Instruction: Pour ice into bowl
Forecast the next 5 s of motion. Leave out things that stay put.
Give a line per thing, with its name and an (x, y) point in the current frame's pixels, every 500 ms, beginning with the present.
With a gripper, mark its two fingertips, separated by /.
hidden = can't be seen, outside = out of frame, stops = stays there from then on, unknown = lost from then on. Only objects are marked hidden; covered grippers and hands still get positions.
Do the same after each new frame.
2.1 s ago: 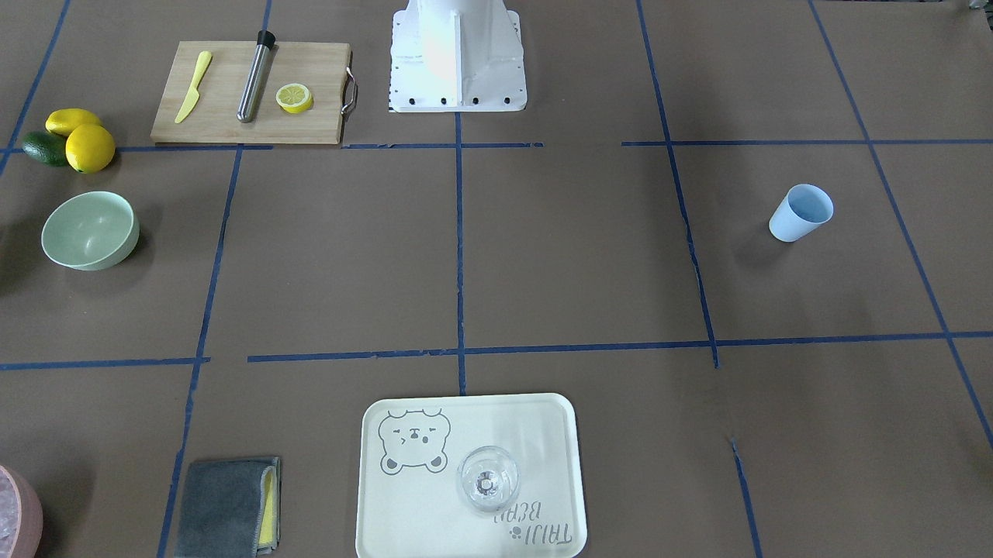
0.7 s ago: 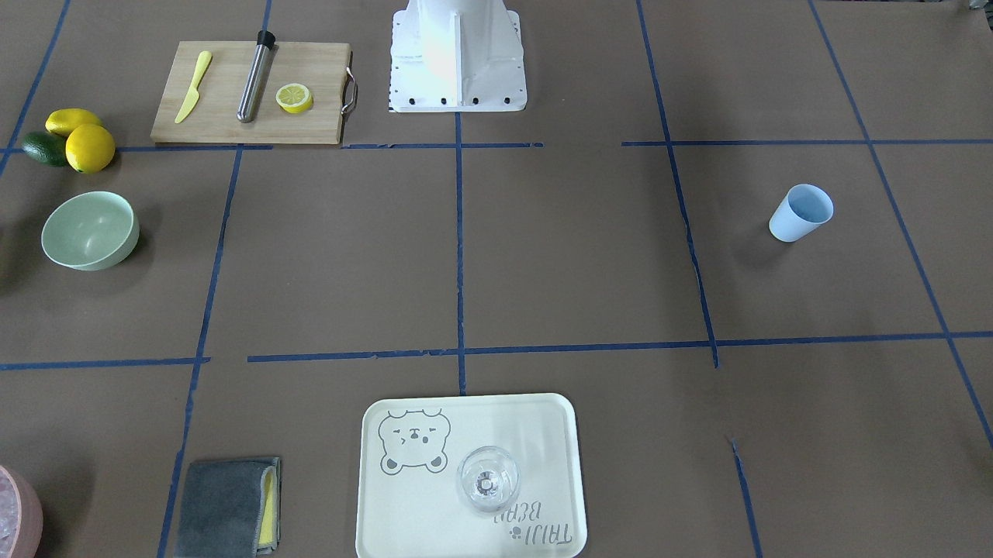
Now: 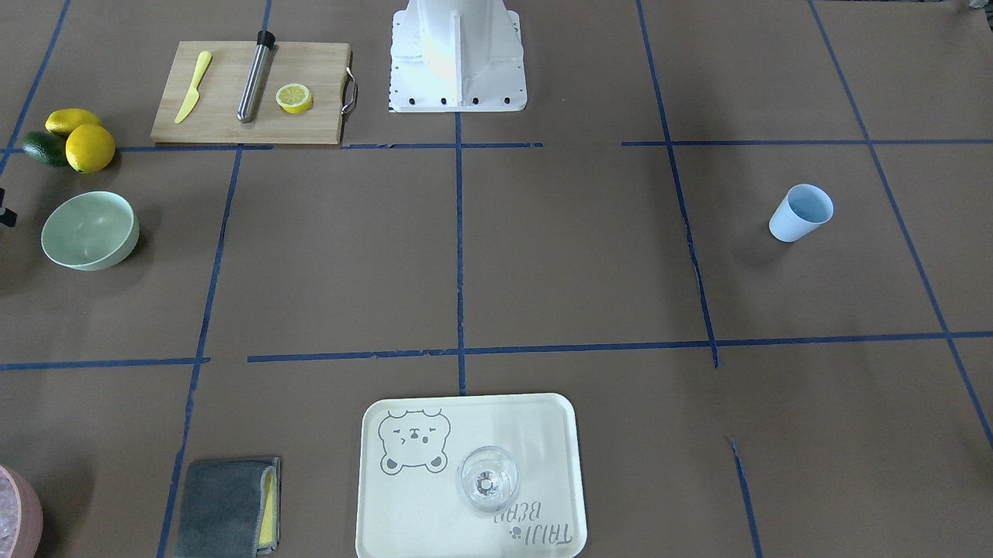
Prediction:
light green bowl: (90, 231) (90, 231) (94, 231) (107, 232) (120, 232) (260, 229) (425, 226) (537, 226) (545, 232) (554, 239) (555, 240)
robot's left gripper: outside outside outside outside outside outside/(991, 142) outside outside/(969, 157) (991, 190)/(941, 168) (966, 201)/(918, 187) (896, 206)/(846, 198)
robot's right gripper: (18, 221)/outside (80, 222)/(29, 228) (87, 228)/(47, 230) (77, 233)/(71, 233) (92, 237)/(88, 237) (218, 235)/(216, 236) (425, 205)/(422, 205) (517, 228)/(515, 227) (526, 233)/(521, 232) (553, 213)/(512, 207) (510, 215)/(467, 210)

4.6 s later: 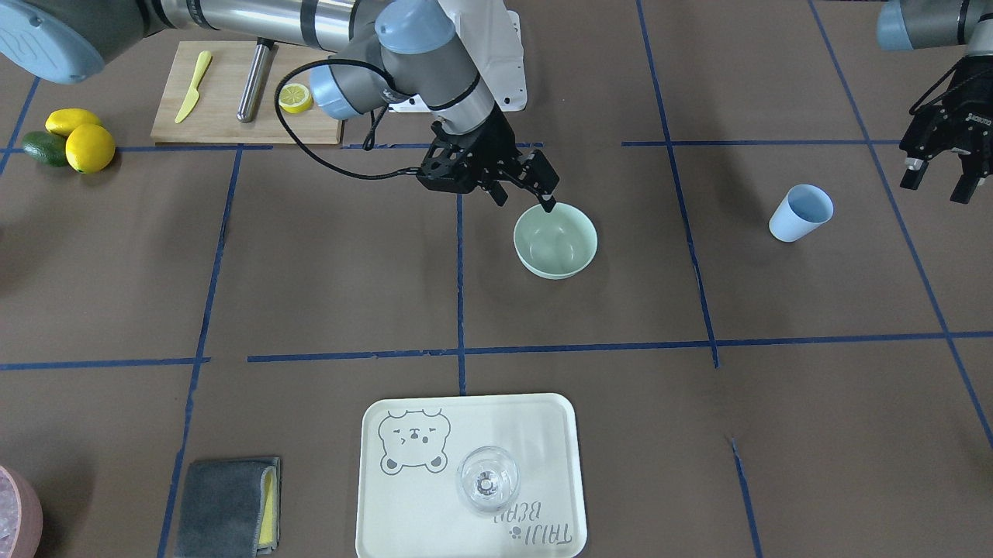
robot's left gripper: (958, 202)/(910, 189) (887, 204)/(836, 197) (862, 186)/(809, 181) (821, 178)/(771, 172) (819, 179)/(771, 176) (825, 182)/(777, 180) (828, 191)/(779, 190) (833, 202)/(783, 203) (826, 209)/(777, 211) (829, 218)/(780, 221) (830, 228)/(782, 232)
robot's right gripper: (549, 209)/(506, 203) (506, 218)/(463, 213) (497, 229)/(455, 223) (496, 231)/(454, 224) (494, 230)/(452, 224) (482, 230)/(443, 225) stops

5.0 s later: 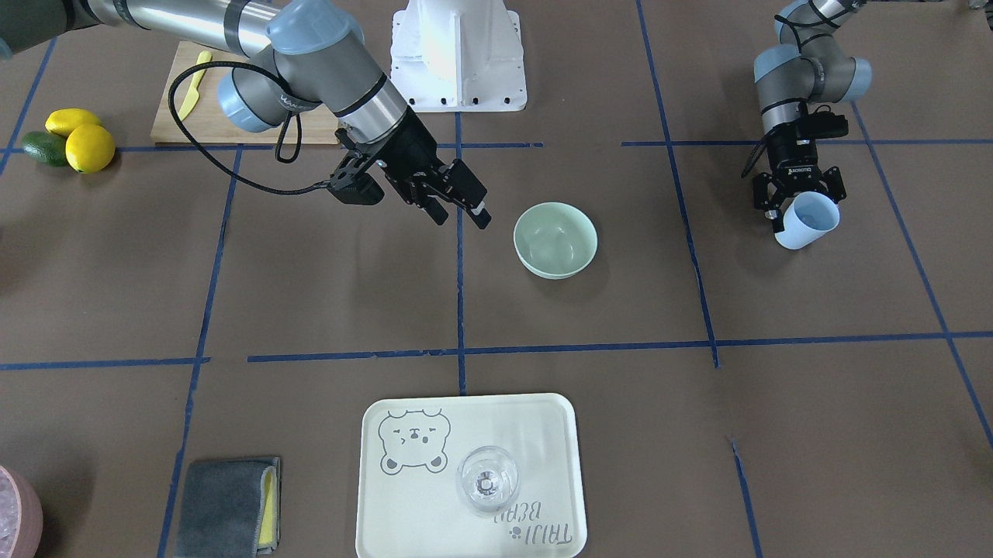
light blue cup: (807, 220) (808, 221) (808, 223) (756, 219) (689, 215) (650, 212) (632, 212) (611, 222) (602, 225) (597, 225) (594, 224)
clear ice cubes: hidden hidden (805, 229) (754, 225) (688, 219) hidden hidden hidden hidden hidden (548, 245)
robot's left gripper: (830, 228)/(782, 232) (828, 234)/(779, 239) (829, 239)/(785, 245) (802, 242)/(761, 241) (721, 238)/(675, 233) (664, 236)/(621, 235) (652, 234)/(614, 236) (619, 240)/(598, 244) (610, 246)/(606, 248) (599, 244)/(605, 243) (591, 240)/(598, 239)
robot's right gripper: (485, 225)/(446, 221) (485, 225)/(446, 221) (486, 224)/(446, 221) (486, 224)/(447, 221) (481, 226)/(442, 223) (459, 239)/(421, 233) (443, 242)/(404, 235) (434, 243)/(395, 237) (430, 245)/(391, 239) stops

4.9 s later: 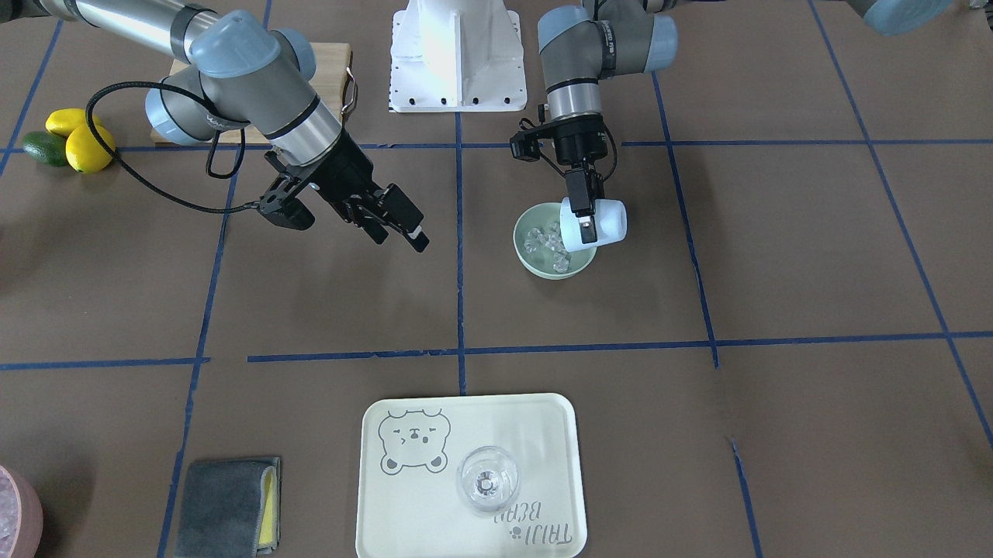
light blue cup: (593, 225) (596, 221) (600, 217) (622, 211) (680, 208) (739, 206) (799, 203) (806, 210) (807, 218) (813, 216) (820, 213)
robot's left gripper: (592, 242)/(600, 240) (593, 237)/(595, 236) (610, 235)/(595, 233) (649, 227)/(615, 228) (684, 219)/(643, 225) (748, 215)/(706, 223) (819, 223)/(781, 226) (835, 231)/(798, 234) (826, 239)/(791, 242) (841, 235)/(796, 240) (858, 224)/(808, 226)
robot's right gripper: (424, 247)/(386, 240) (422, 248)/(385, 240) (422, 247)/(385, 240) (425, 244)/(387, 237) (426, 235)/(388, 229) (430, 223)/(393, 218) (442, 215)/(404, 211) (446, 212)/(408, 209) stops

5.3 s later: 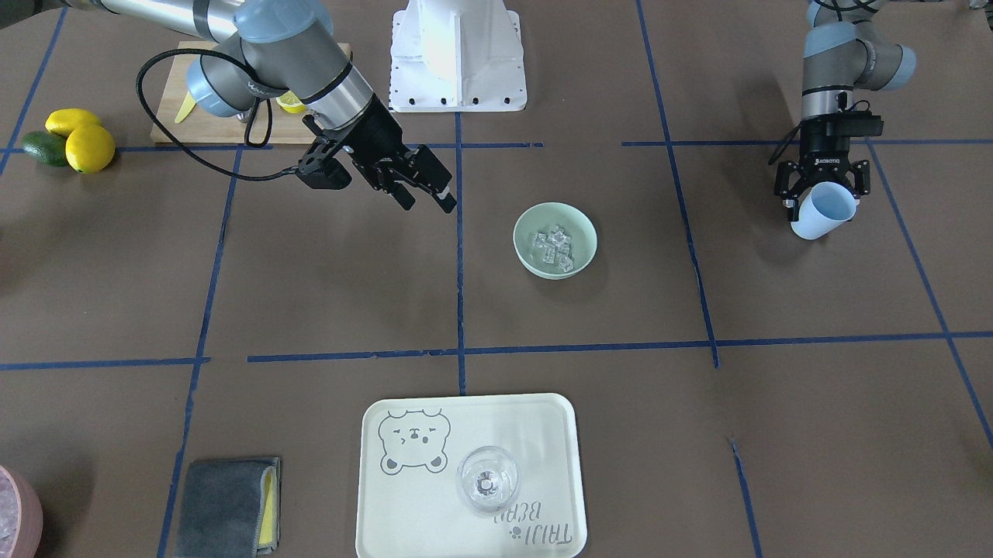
light green bowl: (555, 240) (555, 240) (555, 240) (555, 240) (555, 240) (555, 240) (522, 240) (476, 239) (421, 237) (335, 230) (256, 225)
clear ice cubes: (552, 248) (552, 248) (552, 248) (552, 248) (552, 248) (552, 248) (521, 247) (478, 246) (426, 243) (342, 236) (266, 231)
robot's left gripper: (845, 222)/(795, 222) (837, 205)/(786, 197) (844, 181)/(794, 168) (891, 172)/(838, 154) (918, 176)/(863, 158) (919, 181)/(863, 163) (920, 184)/(864, 167) (922, 185)/(866, 168) (941, 186)/(885, 169) (986, 214)/(925, 197) outside/(955, 207)
robot's right gripper: (451, 209)/(413, 206) (456, 207)/(418, 205) (472, 195)/(433, 193) (521, 208)/(478, 202) (540, 222)/(494, 213) (536, 226)/(505, 219) (521, 228)/(519, 227) (487, 231)/(485, 231) (378, 227)/(376, 226) (287, 223)/(285, 223) (212, 221)/(210, 221)

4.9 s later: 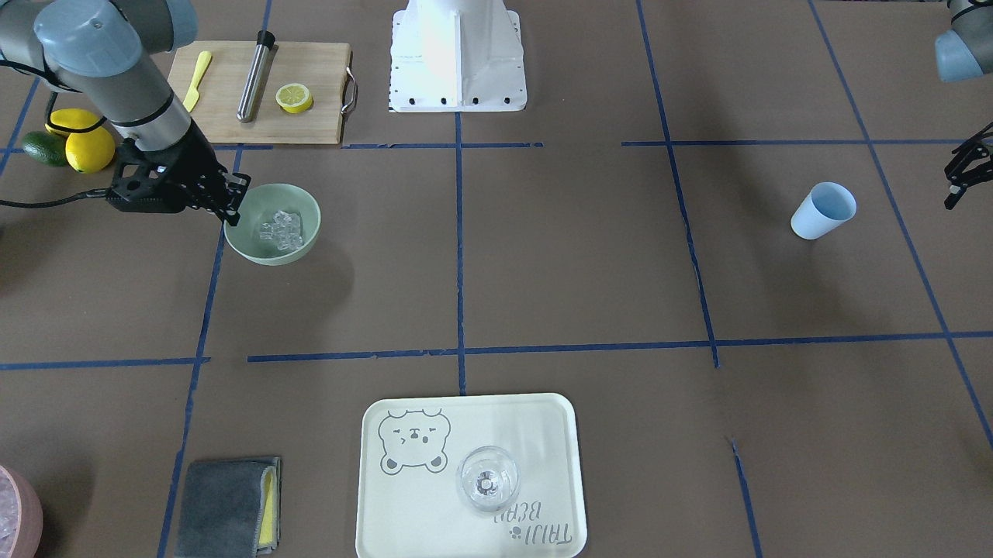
light green bowl: (273, 225) (213, 227) (153, 228) (124, 231) (128, 235) (132, 239) stops
clear ice cubes: (282, 231) (225, 232) (167, 233) (140, 236) (144, 239) stops
robot's left gripper: outside/(951, 207) outside/(960, 207) outside/(964, 205) outside/(965, 202) outside/(968, 197) outside/(971, 195) outside/(972, 192) outside/(948, 184) outside/(974, 173) outside outside
robot's right gripper: (236, 221)/(233, 221) (138, 227)/(136, 227) (87, 234)/(85, 234) (89, 233)/(87, 233) (97, 237)/(94, 238) (98, 243)/(95, 243) (110, 239)/(80, 244) (26, 228)/outside outside outside outside

